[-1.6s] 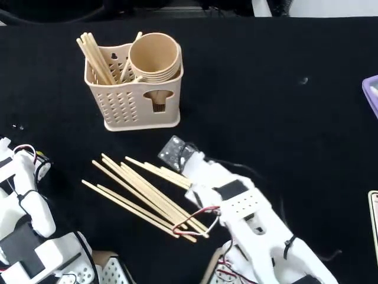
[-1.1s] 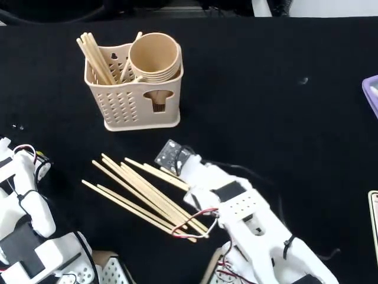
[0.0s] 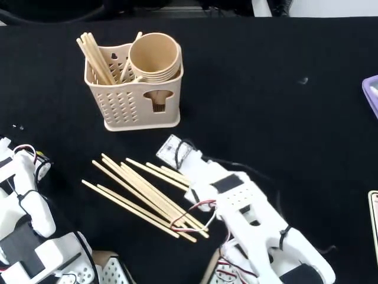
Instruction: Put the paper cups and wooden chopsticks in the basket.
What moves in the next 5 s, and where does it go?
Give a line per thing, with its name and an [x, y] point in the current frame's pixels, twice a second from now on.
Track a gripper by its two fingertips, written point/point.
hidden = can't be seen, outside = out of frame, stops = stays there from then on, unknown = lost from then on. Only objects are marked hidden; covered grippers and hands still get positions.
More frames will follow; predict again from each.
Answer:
wooden chopstick: [194, 187] [193, 187] [193, 187] [189, 177] [166, 128] [122, 66] [87, 23] [78, 32] [91, 64] [99, 83] [99, 83]
wooden chopstick: [209, 191] [208, 191] [208, 192] [205, 184] [185, 141] [138, 88] [98, 42] [89, 46] [96, 65] [100, 76] [100, 76]
right gripper: [189, 191]/[198, 180] [188, 189]/[196, 179] [187, 187]/[194, 179] [186, 179]/[192, 172] [174, 141]/[182, 134] [122, 80]/[133, 70] [78, 21]/[90, 13] [74, 33]/[83, 25] [94, 59]/[101, 44] [116, 108]/[124, 89] [142, 191]/[155, 174]

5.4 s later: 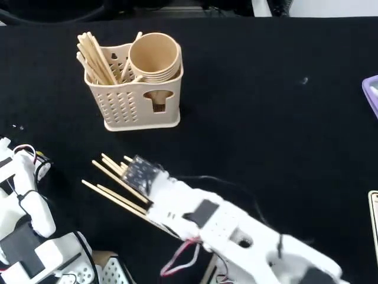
wooden chopstick: [146, 189] [146, 185] [146, 177] [110, 106] [84, 45] [94, 30] [92, 43] [95, 70] [98, 77] [99, 82] [99, 82]
wooden chopstick: [145, 193] [145, 188] [145, 179] [109, 108] [83, 47] [94, 32] [93, 48] [99, 86] stops
right gripper: [145, 201]/[156, 186] [151, 195]/[157, 188] [152, 187]/[157, 180] [120, 128]/[127, 122] [94, 71]/[102, 65] [92, 35]/[99, 29] [92, 45]/[99, 40] [93, 46]/[105, 36] [123, 87]/[136, 76] [153, 151]/[166, 138] [164, 198]/[175, 180]

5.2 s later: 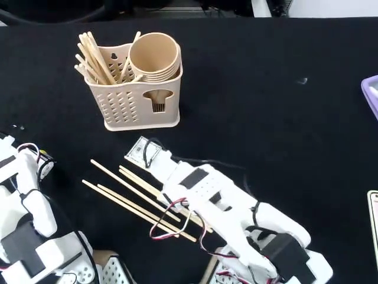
wooden chopstick: [169, 182] hidden hidden hidden hidden hidden hidden hidden [178, 173] [150, 132] [115, 81]
wooden chopstick: [165, 197] [165, 198] [165, 199] [165, 196] [166, 191] [169, 186] [173, 183] [178, 181] [184, 180] [154, 139] [115, 88]
right gripper: [163, 202]/[174, 182] [159, 201]/[170, 184] [159, 202]/[168, 185] [159, 199]/[169, 183] [163, 193]/[173, 179] [170, 190]/[178, 177] [175, 188]/[182, 176] [178, 185]/[184, 175] [181, 182]/[186, 175] [152, 146]/[159, 139] [114, 103]/[124, 95]

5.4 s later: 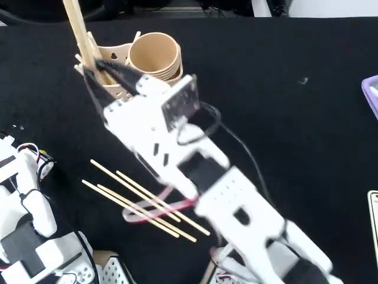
wooden chopstick: [87, 40] [92, 33] [103, 69] stops
wooden chopstick: [84, 47] [91, 39] [100, 75] [99, 78] stops
wooden chopstick: [131, 209] [131, 209] [131, 209] [131, 209] [131, 209] [131, 209] [130, 209] [128, 208] [125, 205] [122, 202] [122, 204]
left gripper: [48, 161]/[43, 159] [48, 161]/[43, 159] [48, 161]/[43, 159] [55, 155]/[44, 150] [81, 176]/[71, 162] [112, 203]/[104, 180] [135, 223]/[128, 193] [134, 219]/[129, 195] [131, 216]/[128, 196] [127, 217]/[124, 195] [126, 218]/[123, 195]
right gripper: [84, 69]/[96, 60] [87, 42]/[97, 37] [97, 57]/[119, 43] [172, 101]/[188, 92] [198, 122]/[214, 115] [211, 136]/[228, 132] [221, 147]/[239, 144] stops

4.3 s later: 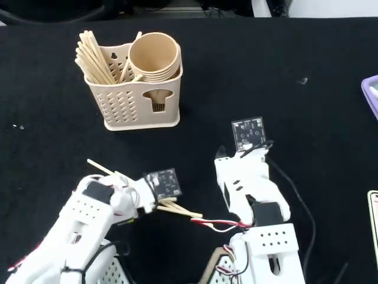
wooden chopstick: [164, 199] [164, 199] [164, 199] [164, 199] [164, 199] [164, 199] [164, 199] [164, 199] [164, 199] [168, 185] [168, 185]
wooden chopstick: [148, 206] [148, 206] [148, 206] [148, 206] [148, 206] [147, 204] [145, 205] [143, 209] [144, 208] [143, 202] [135, 188]
wooden chopstick: [122, 201] [122, 204] [121, 203] [121, 203] [121, 204] [120, 202] [118, 202] [117, 206] [117, 205] [115, 206] [108, 194]
left gripper: [128, 215]/[125, 195] [126, 218]/[123, 195] [128, 217]/[122, 194] [128, 217]/[122, 194] [130, 215]/[123, 193] [129, 210]/[124, 193] [127, 208]/[125, 196] [125, 211]/[125, 202] [123, 208]/[123, 201] [122, 208]/[122, 201] [115, 196]/[115, 189]
right gripper: [221, 146]/[239, 144] [221, 146]/[239, 144] [221, 146]/[239, 144] [221, 146]/[239, 144] [221, 146]/[239, 144] [221, 146]/[239, 144] [221, 146]/[239, 144] [221, 146]/[239, 144] [221, 146]/[239, 144] [221, 146]/[239, 144] [232, 143]/[249, 141]

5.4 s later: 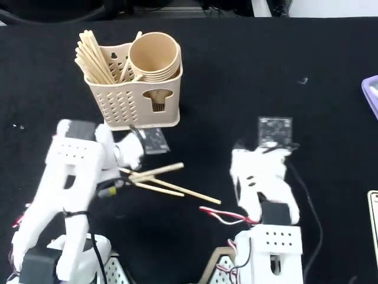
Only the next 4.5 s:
wooden chopstick: [168, 185] [168, 185] [168, 185] [168, 185] [168, 185] [168, 185] hidden hidden hidden [171, 196]
wooden chopstick: [129, 177] [100, 95] [77, 27] [77, 15] [84, 28] [103, 70] stops
wooden chopstick: [102, 184] [87, 108] [77, 45] [84, 31] [88, 40] [100, 76] stops
left gripper: [110, 186]/[109, 179] [96, 109]/[89, 106] [82, 39]/[71, 39] [70, 0]/[59, 0] [87, 23]/[79, 25] [97, 35]/[77, 41] [81, 85]/[63, 87] [65, 136]/[48, 132] [56, 158]/[40, 152] [53, 160]/[38, 154]
right gripper: [240, 140]/[258, 138] [244, 138]/[261, 138] [248, 137]/[264, 138] [248, 137]/[264, 138] [248, 137]/[264, 138] [229, 143]/[247, 141] [192, 164]/[207, 154] [155, 186]/[166, 168] [145, 194]/[153, 175] [149, 196]/[154, 184]

